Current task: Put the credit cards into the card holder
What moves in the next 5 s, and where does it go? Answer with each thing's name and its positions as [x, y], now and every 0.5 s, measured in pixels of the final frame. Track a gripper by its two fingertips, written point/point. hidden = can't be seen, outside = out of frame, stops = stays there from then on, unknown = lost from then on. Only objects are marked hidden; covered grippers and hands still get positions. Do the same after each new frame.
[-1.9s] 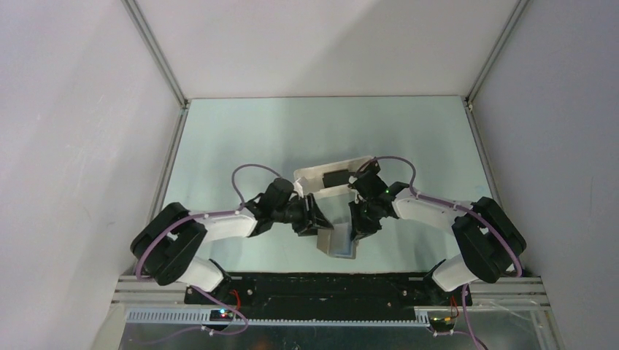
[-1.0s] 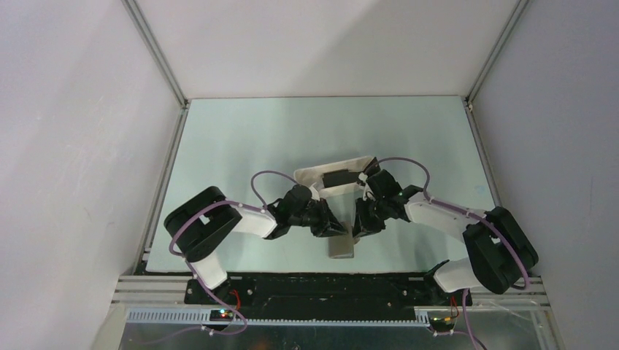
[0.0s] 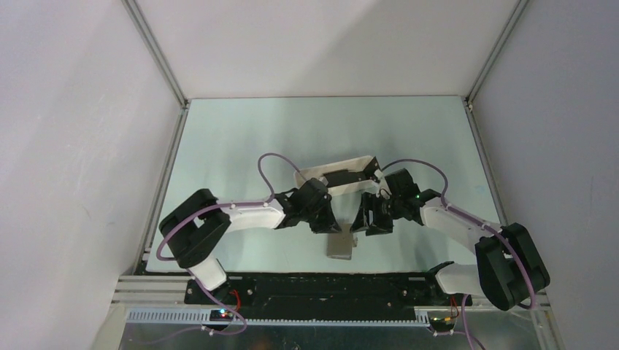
robot's right gripper: [351, 230]/[364, 233] [362, 234]/[363, 235] [359, 242]/[359, 242] [353, 243]/[353, 243] [352, 243]/[352, 243] [351, 242]/[351, 242] [351, 241]/[351, 241] [348, 234]/[354, 236] [348, 234]/[360, 239] [344, 235]/[354, 240] [344, 238]/[350, 241]

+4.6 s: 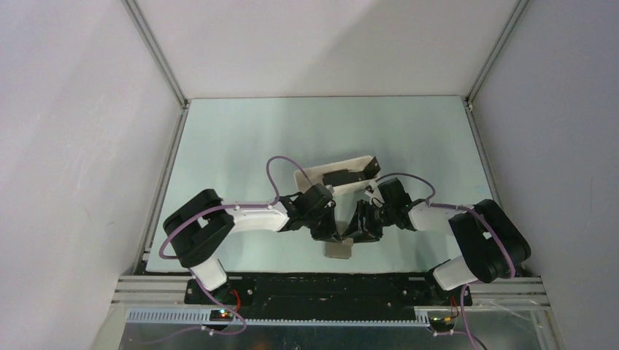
robot's right gripper: [343, 236]/[352, 241] [342, 239]/[348, 242] [340, 240]/[347, 242] [351, 238]/[358, 240] [349, 234]/[353, 235] [339, 233]/[345, 233] [337, 235]/[342, 234] stops

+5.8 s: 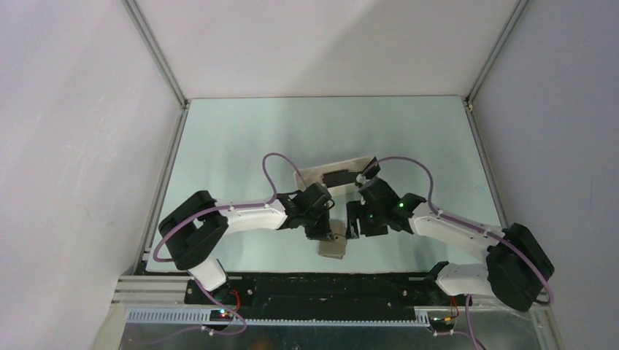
robot's right gripper: [347, 237]/[364, 235] [350, 242]/[360, 243] [346, 238]/[352, 239] [344, 238]/[349, 239] [341, 235]/[351, 238] [343, 236]/[357, 241] [339, 234]/[351, 240] [336, 235]/[346, 238] [337, 236]/[346, 238] [338, 236]/[344, 238] [335, 238]/[341, 240]

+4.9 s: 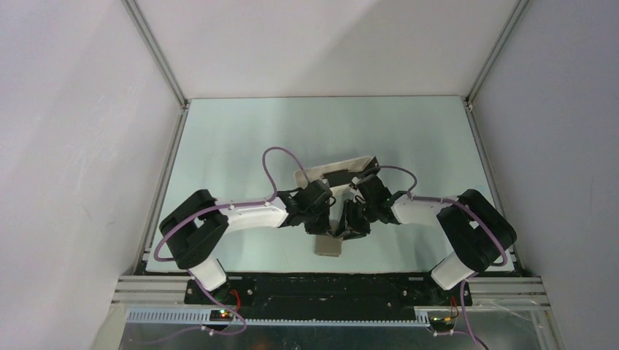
robot's right gripper: [335, 238]/[341, 240] [336, 240]/[340, 241] [336, 240]/[341, 241] [341, 237]/[358, 240] [338, 234]/[351, 239] [334, 236]/[341, 239] [332, 237]/[338, 238] stops

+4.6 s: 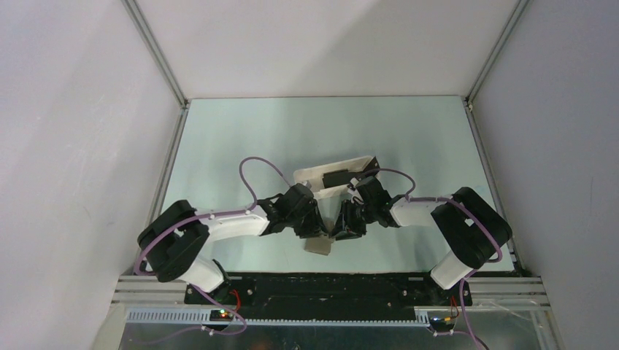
robot's left gripper: [320, 233]/[327, 231] [325, 231]/[325, 231] [324, 230]/[324, 230] [323, 229]/[323, 229] [322, 230]/[322, 230] [322, 229]/[322, 229] [321, 228]/[321, 228] [318, 230]/[318, 230] [316, 230]/[316, 230] [314, 229]/[314, 229] [306, 229]/[316, 228]

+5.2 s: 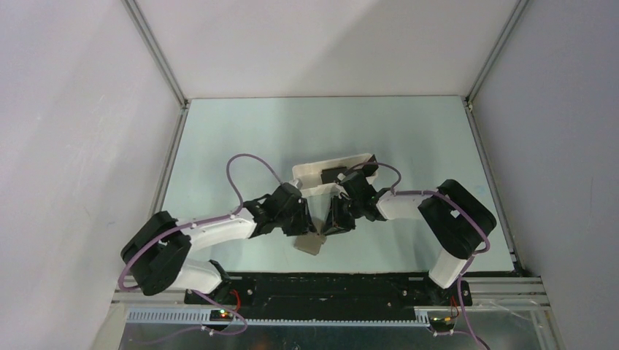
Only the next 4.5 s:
robot's left gripper: [308, 231]/[315, 230] [319, 231]/[320, 231] [314, 231]/[314, 231] [315, 232]/[315, 232] [312, 231]/[312, 231] [301, 228]/[312, 228] [288, 230]/[307, 227] [294, 236]/[311, 232] [296, 236]/[310, 232] [300, 235]/[308, 233]

